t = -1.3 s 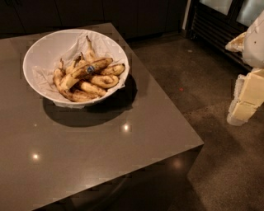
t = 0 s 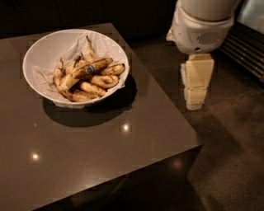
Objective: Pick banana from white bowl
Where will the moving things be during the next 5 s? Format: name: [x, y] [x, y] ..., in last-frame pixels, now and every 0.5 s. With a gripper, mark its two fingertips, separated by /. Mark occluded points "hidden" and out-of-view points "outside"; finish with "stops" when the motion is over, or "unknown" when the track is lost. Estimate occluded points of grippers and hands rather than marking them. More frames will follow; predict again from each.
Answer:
robot gripper: [194, 108]/[170, 40] [180, 97]/[155, 34] [166, 87]/[140, 28] [154, 78]/[126, 24] [143, 72]/[114, 23] [133, 67]/[103, 23] [115, 64]/[87, 28] [105, 66]/[78, 33] [98, 70]/[75, 40] [93, 73]/[77, 52] [89, 77]/[79, 63]

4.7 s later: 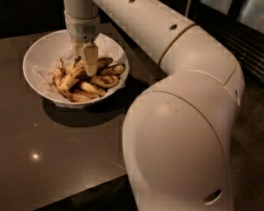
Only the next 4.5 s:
spotted banana with blue sticker: [85, 72] [85, 72] [86, 72] [87, 73] [92, 73] [94, 78] [94, 85] [92, 90] [91, 91] [93, 90]
white paper-lined bowl: [76, 68] [76, 68] [76, 68] [77, 68] [79, 67] [81, 68] stops
robot gripper: [92, 75]/[78, 56] [89, 78]/[79, 64] [89, 79]/[81, 66] [91, 78]/[85, 67] [96, 77]/[91, 66] [101, 80]/[97, 69] [101, 86]/[98, 74] [100, 91]/[98, 78] [99, 92]/[97, 79] [101, 91]/[99, 78]

